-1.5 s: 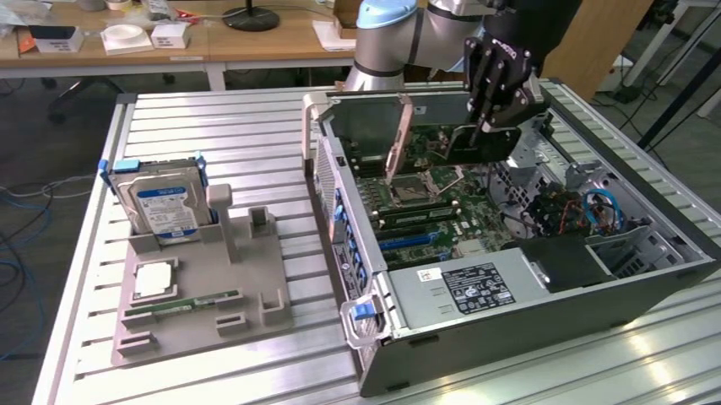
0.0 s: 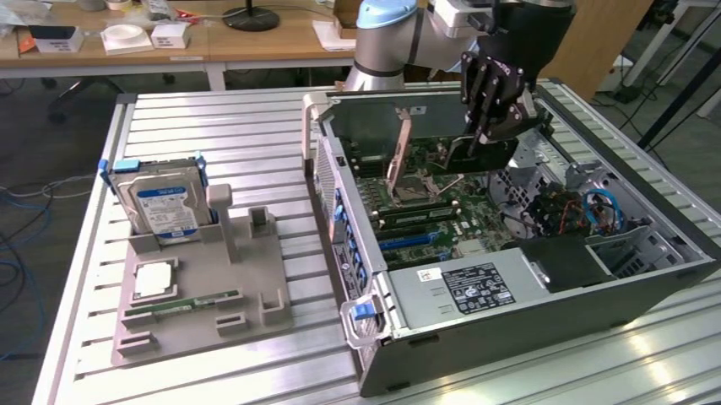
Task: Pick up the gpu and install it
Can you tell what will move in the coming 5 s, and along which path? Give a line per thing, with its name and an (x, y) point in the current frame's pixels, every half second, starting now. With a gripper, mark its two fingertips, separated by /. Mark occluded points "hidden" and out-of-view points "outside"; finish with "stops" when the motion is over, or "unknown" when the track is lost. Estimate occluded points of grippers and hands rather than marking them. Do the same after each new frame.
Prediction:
graphics card with black cooler: (455, 156) (455, 156) (453, 158) (451, 160) (446, 165) (441, 170) (439, 175) (438, 178) (437, 179) stops
gripper: (465, 143)/(471, 152) (465, 144)/(470, 152) (465, 144)/(470, 152) (461, 146)/(467, 155) (454, 152)/(459, 161) (450, 158)/(455, 166) (448, 163)/(452, 172) (447, 165)/(452, 174) (447, 167)/(451, 175) stops

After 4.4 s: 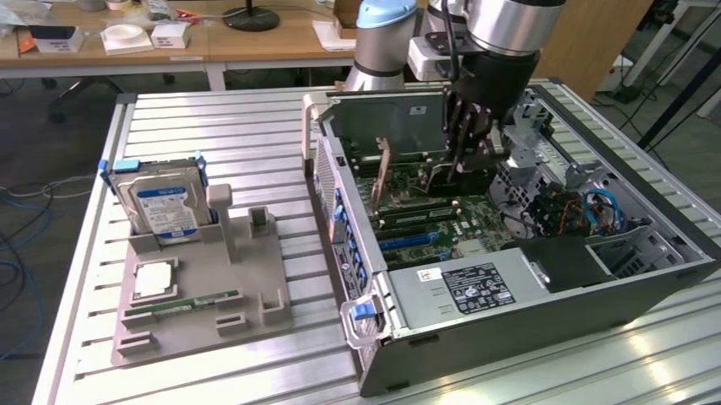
graphics card with black cooler: (436, 181) (435, 183) (435, 183) (435, 183) (435, 184) (434, 186) (433, 188) (432, 192) (431, 196) stops
gripper: (446, 169)/(450, 178) (445, 171)/(449, 180) (444, 171)/(448, 180) (444, 171)/(448, 180) (444, 171)/(448, 180) (444, 172)/(448, 181) (443, 177)/(447, 185) (441, 181)/(445, 190) (440, 185)/(444, 193) stops

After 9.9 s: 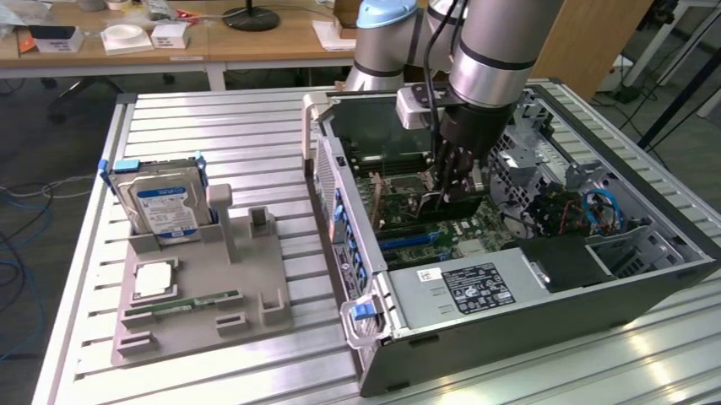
graphics card with black cooler: (426, 207) (426, 208) (425, 211) (424, 214) (423, 217) (419, 219) (413, 222) (407, 226) stops
gripper: (434, 196)/(438, 205) (434, 197)/(438, 205) (433, 200)/(437, 209) (431, 203)/(435, 212) (430, 205)/(433, 214) (426, 208)/(430, 216) (420, 211)/(423, 220) (414, 215)/(418, 224) stops

